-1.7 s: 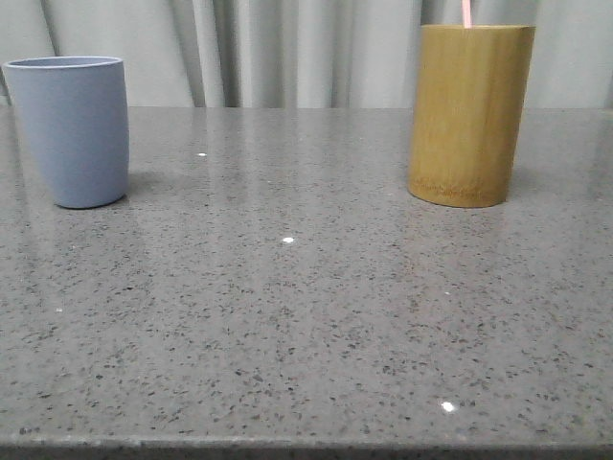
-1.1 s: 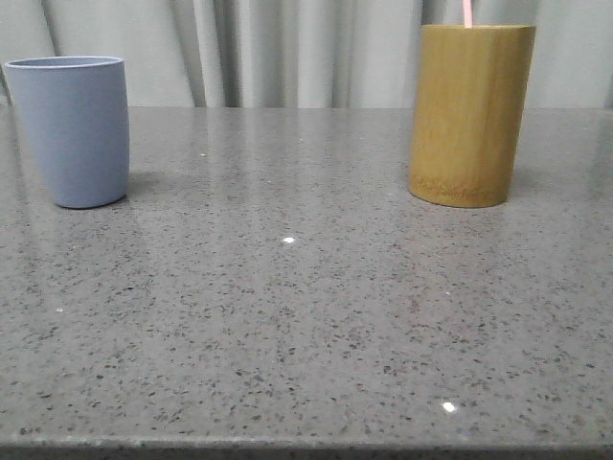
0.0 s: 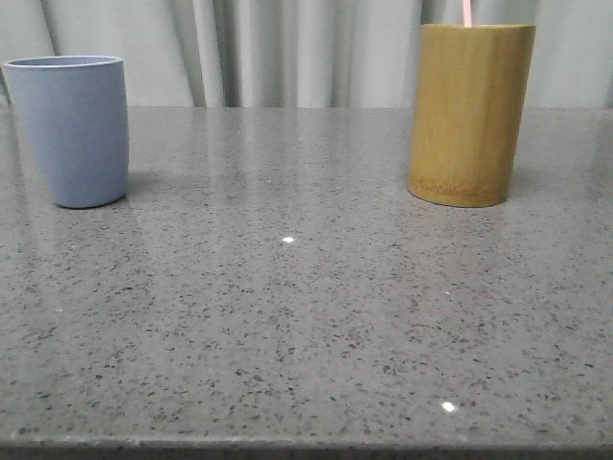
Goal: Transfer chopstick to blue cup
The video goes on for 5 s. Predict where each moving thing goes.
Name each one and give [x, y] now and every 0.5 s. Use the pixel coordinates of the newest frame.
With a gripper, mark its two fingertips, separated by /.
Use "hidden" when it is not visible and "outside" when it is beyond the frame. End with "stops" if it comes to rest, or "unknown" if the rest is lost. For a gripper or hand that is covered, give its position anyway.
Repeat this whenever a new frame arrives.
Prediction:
blue cup: [73, 130] [73, 130] [73, 130] [73, 130] [73, 130] [73, 130] [74, 115] [77, 96] [183, 86] [268, 107] [270, 118]
black gripper: outside outside outside outside [0, 24]/[31, 8] [0, 75]/[51, 61] [9, 85]/[44, 75] [19, 80]/[29, 75] [129, 71]/[138, 66] [221, 95]/[230, 90] [226, 83]/[261, 70]

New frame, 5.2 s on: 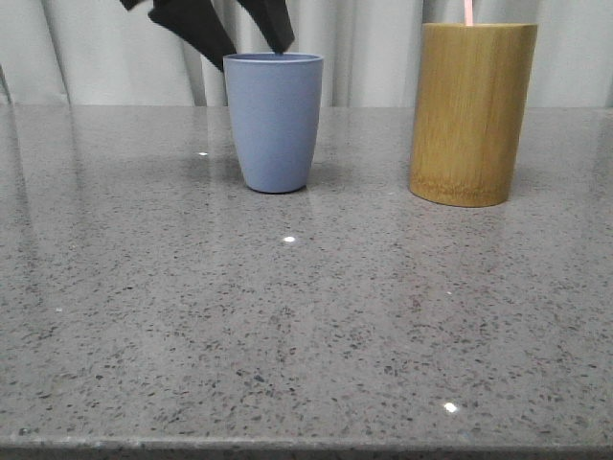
pink chopstick: [467, 19] [467, 19] [467, 19] [467, 19] [467, 19] [467, 19] [471, 14] [476, 8] [341, 4] [276, 18] [261, 31]

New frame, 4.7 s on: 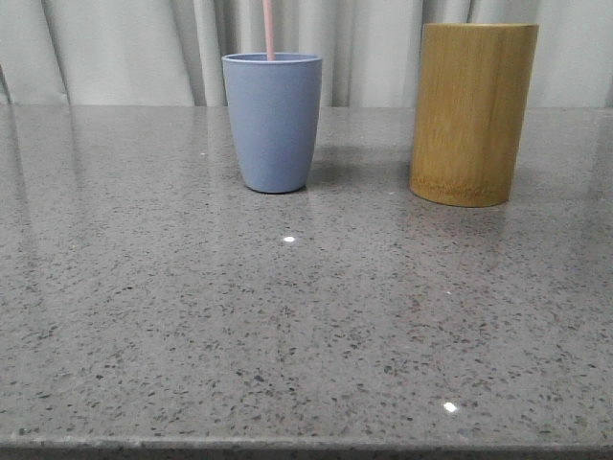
pink chopstick: [269, 29] [255, 32] [244, 34] stops

